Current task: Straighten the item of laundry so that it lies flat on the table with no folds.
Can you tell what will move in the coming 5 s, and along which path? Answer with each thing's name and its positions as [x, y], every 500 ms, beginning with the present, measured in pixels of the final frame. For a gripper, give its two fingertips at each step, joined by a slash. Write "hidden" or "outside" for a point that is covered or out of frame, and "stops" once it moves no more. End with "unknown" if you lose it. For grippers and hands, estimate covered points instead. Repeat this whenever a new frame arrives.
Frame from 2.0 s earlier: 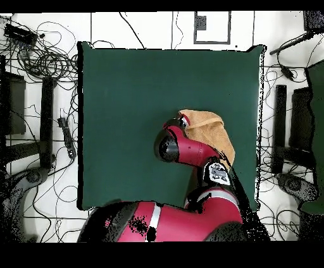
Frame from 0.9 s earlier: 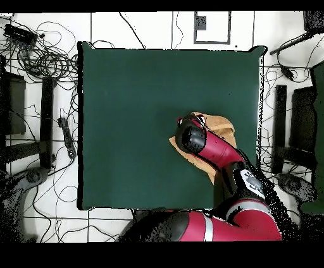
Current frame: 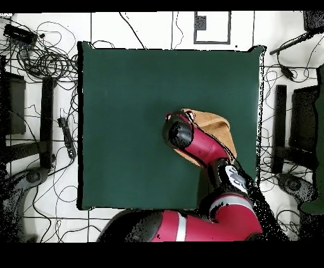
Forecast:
orange towel: [204, 140] [197, 136] [197, 136] [193, 134] [182, 129] stops
gripper: [181, 113]/[181, 113] [171, 110]/[171, 110] [170, 110]/[170, 110] [169, 110]/[169, 110] [148, 112]/[148, 112] [144, 113]/[144, 113] [151, 112]/[151, 112] [152, 112]/[152, 112] [151, 112]/[151, 112] [151, 113]/[151, 113] [149, 112]/[149, 112]

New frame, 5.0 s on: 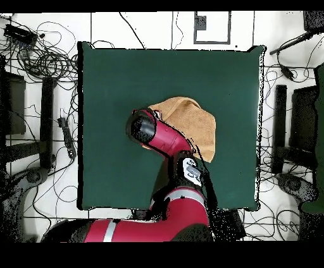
orange towel: [181, 128] [181, 128] [179, 126] [174, 122] [169, 116] [168, 112] stops
gripper: [148, 112]/[148, 112] [146, 111]/[146, 111] [147, 107]/[147, 107] [151, 91]/[151, 91] [156, 75]/[156, 75] [159, 71]/[159, 71] [164, 69]/[164, 69] stops

